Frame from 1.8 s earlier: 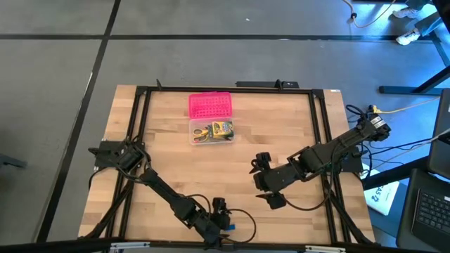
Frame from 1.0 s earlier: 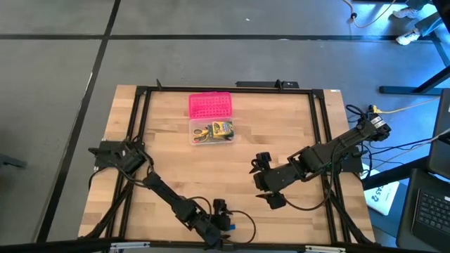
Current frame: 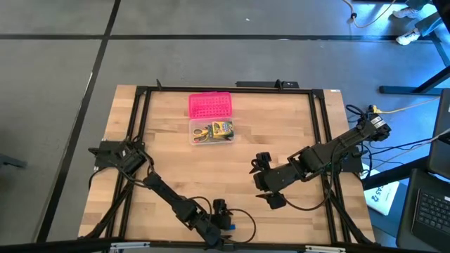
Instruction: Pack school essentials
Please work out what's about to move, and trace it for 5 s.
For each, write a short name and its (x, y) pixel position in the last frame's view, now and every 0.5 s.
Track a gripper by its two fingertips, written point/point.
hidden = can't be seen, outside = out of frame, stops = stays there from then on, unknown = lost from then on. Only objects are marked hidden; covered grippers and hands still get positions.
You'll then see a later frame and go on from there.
robot's left gripper: (232, 215)/(231, 236) (232, 215)/(231, 236) (232, 214)/(231, 232) (232, 215)/(231, 228) (231, 217)/(231, 226) (231, 218)/(231, 225) (230, 219)/(229, 225) (230, 218)/(229, 224) (230, 219)/(229, 224) (229, 218)/(228, 223) (227, 206)/(227, 212)

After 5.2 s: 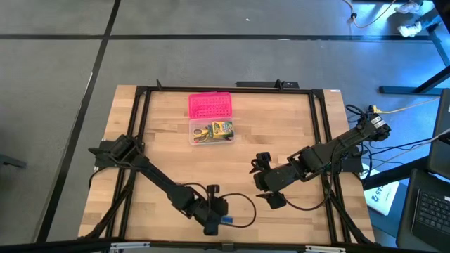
robot's left gripper: (225, 209)/(225, 214) (223, 213)/(223, 219) (222, 215)/(221, 223) (224, 212)/(223, 220) (225, 208)/(225, 216) (225, 209)/(224, 221) stops

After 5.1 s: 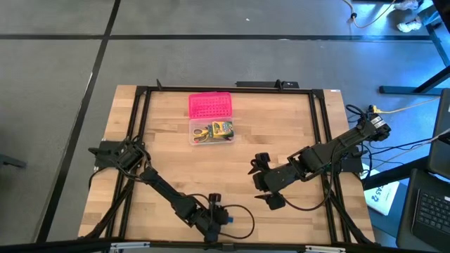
blue eraser: (227, 219) (227, 219) (227, 218) (226, 216) (225, 210) (219, 190) (213, 168) (208, 145) (205, 134) (202, 134) (200, 134)
robot's left gripper: (225, 216)/(224, 221) (224, 216)/(224, 220) (224, 215)/(224, 219) (225, 214)/(225, 218) (224, 209)/(224, 213) (218, 195)/(219, 199) (211, 168)/(213, 172) (205, 147)/(208, 150) (196, 134)/(199, 137) stops
robot's right gripper: (255, 197)/(249, 175) (255, 197)/(249, 175) (255, 197)/(249, 175) (255, 197)/(249, 175) (255, 197)/(249, 175) (254, 198)/(248, 175) (254, 198)/(247, 176) (253, 198)/(247, 176) (253, 198)/(247, 176) (249, 188)/(246, 166) (245, 176)/(246, 154)

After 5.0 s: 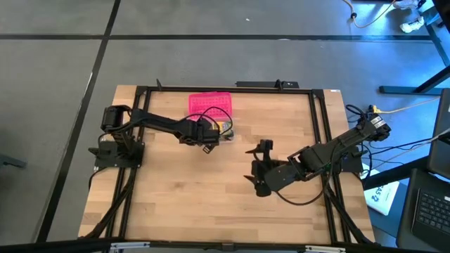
robot's left gripper: (198, 133)/(201, 136) (198, 133)/(201, 136) (198, 133)/(201, 136) (198, 134)/(201, 136) (197, 131)/(202, 136) (187, 131)/(195, 135) (182, 131)/(194, 136) (183, 129)/(195, 133) (183, 127)/(195, 130) stops
robot's right gripper: (245, 176)/(246, 154) (244, 175)/(246, 153) (244, 175)/(246, 153) (244, 175)/(246, 153) (244, 175)/(246, 153) (244, 175)/(246, 153) (243, 176)/(245, 153) (243, 176)/(245, 153) (237, 151)/(242, 130) (235, 114)/(238, 96) (235, 110)/(240, 96)

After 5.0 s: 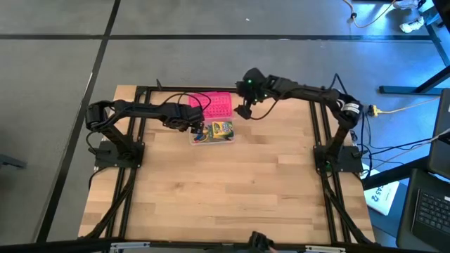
robot's right gripper: (235, 110)/(240, 96) (232, 104)/(236, 89) (234, 96)/(240, 82) (233, 97)/(237, 83) (235, 94)/(240, 82) (235, 97)/(241, 85) (233, 99)/(240, 88) (231, 98)/(237, 86) (230, 103)/(235, 92) (229, 107)/(231, 95) (229, 111)/(228, 99)

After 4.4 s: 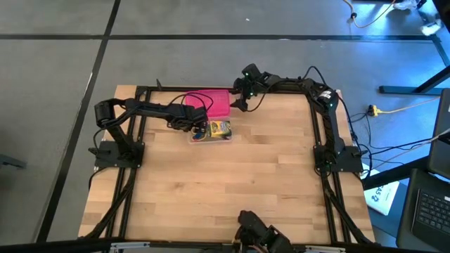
clear pencil box with pink lid: (209, 117) (208, 118) (207, 119) (206, 119) (206, 121) (207, 122) (206, 123) (204, 127) (201, 135) stops
yellow crayon box: (220, 128) (218, 130) (216, 133) (214, 135) (213, 136) (211, 137) (210, 138) (210, 138) (209, 138) hidden hidden
robot's left gripper: (185, 126)/(196, 128) (185, 126)/(196, 128) (184, 126)/(196, 128) (184, 125)/(195, 128) (184, 124)/(195, 128) (184, 124)/(195, 128) (186, 118)/(196, 123) (183, 109)/(194, 115) (181, 106)/(192, 112) (188, 120)/(198, 127) (184, 129)/(194, 137)
robot's right gripper: (229, 107)/(232, 95) (229, 110)/(228, 98) (229, 116)/(226, 104) (229, 117)/(225, 105) (229, 119)/(223, 106) (227, 124)/(221, 111) (227, 124)/(221, 111) (226, 124)/(219, 110) (222, 142)/(213, 128) (225, 138)/(218, 123) (222, 147)/(214, 131)

